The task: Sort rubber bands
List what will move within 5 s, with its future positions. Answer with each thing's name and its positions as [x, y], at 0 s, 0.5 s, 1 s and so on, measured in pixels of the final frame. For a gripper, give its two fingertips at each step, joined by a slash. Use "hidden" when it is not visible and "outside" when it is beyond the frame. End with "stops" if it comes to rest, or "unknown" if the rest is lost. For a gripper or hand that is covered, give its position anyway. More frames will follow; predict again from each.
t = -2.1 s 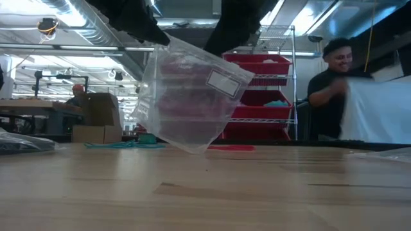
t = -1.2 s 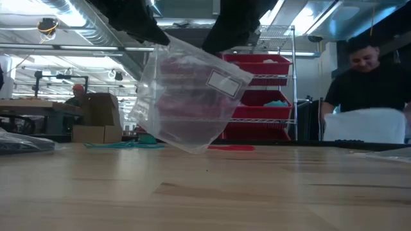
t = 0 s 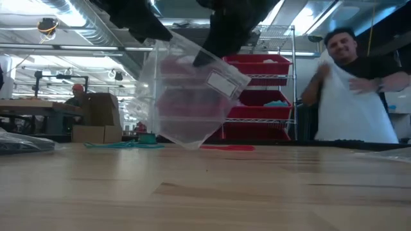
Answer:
clear plastic zip bag: [189, 90] [193, 92] [193, 92] [195, 95] [197, 97] [197, 97] [203, 95] [192, 92] [191, 90] [192, 94] [194, 96]
robot's left gripper: [171, 39]/[171, 39] [173, 27]/[171, 23] [193, 37]/[188, 38] [201, 54]/[196, 59] [201, 53]/[195, 59] [199, 56]/[193, 61] [195, 62]/[195, 63] [191, 54]/[191, 54] [179, 66]/[179, 66] [193, 52]/[191, 54] [197, 47]/[193, 52]
robot's right gripper: [196, 67]/[196, 68] [203, 74]/[203, 74] [202, 73]/[202, 73] [201, 72]/[201, 72] [200, 71]/[200, 71] [198, 70]/[198, 70] [196, 68]/[196, 68] [200, 70]/[200, 70] [201, 70]/[201, 70] [198, 74]/[198, 74] [198, 74]/[198, 74]

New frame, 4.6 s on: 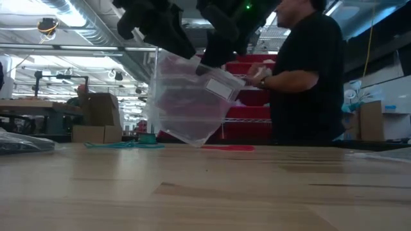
clear plastic zip bag: [192, 95] [194, 96] [196, 98] [204, 102] [204, 101] [190, 100] [176, 106] [168, 110] [171, 109] [173, 109] [177, 111]
robot's left gripper: [194, 53]/[191, 56] [198, 42]/[194, 47] [194, 54]/[189, 59] [194, 72]/[189, 79] [190, 81]/[188, 83] [171, 72]/[170, 72] [153, 87]/[153, 87] [164, 72]/[164, 72] [172, 70]/[172, 70] [173, 66]/[173, 66] [170, 79]/[169, 79]
robot's right gripper: [198, 74]/[198, 74] [198, 74]/[198, 74] [198, 75]/[198, 75] [199, 75]/[199, 75] [199, 75]/[199, 75] [196, 72]/[196, 72] [183, 93]/[183, 93] [181, 92]/[181, 92] [190, 100]/[190, 100] [194, 104]/[194, 104] [189, 94]/[192, 98]

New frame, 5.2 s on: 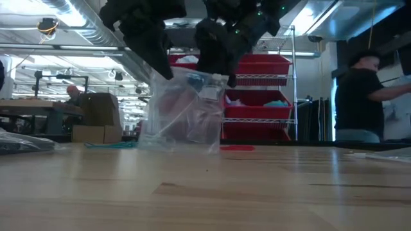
clear plastic zip bag: [182, 110] [182, 109] [179, 110] [177, 109] [174, 108] [173, 109] [172, 109] [170, 106] [167, 102] [168, 101] [177, 96]
robot's left gripper: [170, 79]/[170, 79] [173, 76]/[173, 76] [173, 77]/[173, 77] [174, 76]/[173, 75] [175, 55]/[171, 50] [175, 55]/[176, 53] [181, 70]/[183, 64] [175, 74]/[176, 68] [172, 73]/[172, 72] [171, 74]/[171, 74] [177, 69]/[177, 69]
robot's right gripper: [189, 85]/[194, 93] [190, 84]/[196, 90] [189, 90]/[192, 93] [190, 91]/[190, 91] [190, 90]/[190, 91] [189, 90]/[189, 90] [188, 86]/[188, 86] [183, 77]/[183, 77] [181, 70]/[181, 70] [182, 52]/[184, 54] [175, 59]/[178, 61]

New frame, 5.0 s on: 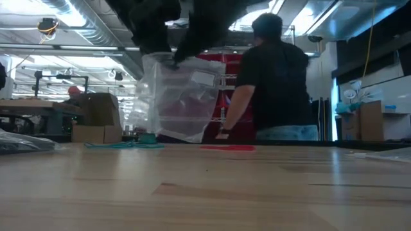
red rubber band: [228, 148] [228, 148] [228, 148] [228, 148] [228, 148] [228, 148] [231, 145] [235, 140] [240, 135] [248, 130] [249, 144]
red rubber band: [231, 148] [231, 148] [231, 148] [231, 148] [231, 148] [231, 148] [234, 146] [238, 141] [243, 137] [251, 132] [251, 146]
bunch of red rubber bands: [232, 148] [232, 148] [232, 148] [232, 148] [232, 148] [232, 148] [236, 145] [241, 140] [247, 135] [259, 134] [269, 147]
robot's left gripper: [177, 69]/[177, 69] [179, 68]/[179, 68] [179, 66]/[179, 66] [178, 67]/[178, 67] [178, 67]/[178, 67] [174, 68]/[174, 68] [172, 77]/[172, 77] [173, 77]/[173, 77] [173, 76]/[173, 76] [174, 75]/[174, 75] [177, 73]/[177, 73]
robot's right gripper: [175, 59]/[178, 61] [172, 69]/[172, 71] [172, 76]/[173, 76] [192, 38]/[192, 42] [237, 19]/[235, 23] [232, 109]/[233, 109] [234, 146]/[234, 144] [231, 158]/[231, 156] [245, 124]/[245, 124] [246, 45]/[246, 45] [236, 63]/[236, 64]

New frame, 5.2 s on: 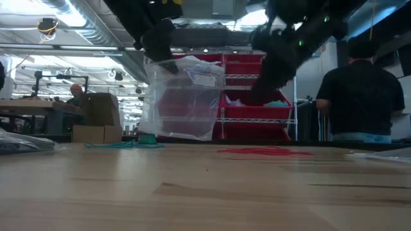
clear plastic zip bag: [182, 99] [181, 100] [180, 101] [180, 101] [180, 100] [187, 96] [194, 89] [194, 88] [191, 91] [191, 92] [187, 95]
red rubber band: [249, 150] [249, 150] [248, 150] [244, 142] [229, 74] [222, 35] [193, 37] [192, 64] [190, 90] [184, 114] [178, 120]
red rubber band: [252, 151] [252, 151] [252, 151] [246, 150] [241, 151] stops
robot's left gripper: [177, 73]/[177, 73] [177, 73]/[177, 73] [177, 73]/[177, 73] [177, 73]/[177, 73] [177, 73]/[177, 73] [182, 69]/[182, 69] [188, 64]/[188, 64] [188, 62]/[188, 62] [186, 65]/[186, 65] [185, 66]/[185, 66] [182, 69]/[182, 69]
robot's right gripper: [248, 95]/[248, 97] [245, 152]/[247, 151] [243, 160]/[245, 159] [243, 138]/[243, 138] [240, 52]/[240, 52] outside outside [192, 30]/[192, 30] [197, 53]/[197, 53] [201, 41]/[202, 48] [245, 47]/[242, 57]

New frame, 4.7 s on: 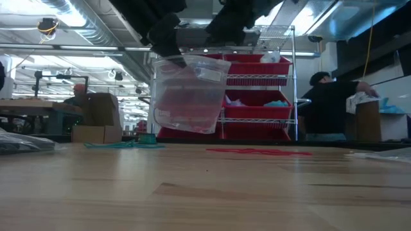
red rubber band: [241, 151] [241, 151] [241, 151] [241, 151] [241, 151] [247, 150] [274, 116] [271, 63] [250, 46] [226, 38] [202, 31]
robot's right gripper: [205, 32]/[205, 43] [262, 84]/[259, 89] [276, 147]/[269, 141] [261, 152]/[256, 144] [263, 160]/[259, 157] [263, 162]/[263, 162] [277, 95]/[277, 95] [267, 31]/[267, 31] outside outside outside

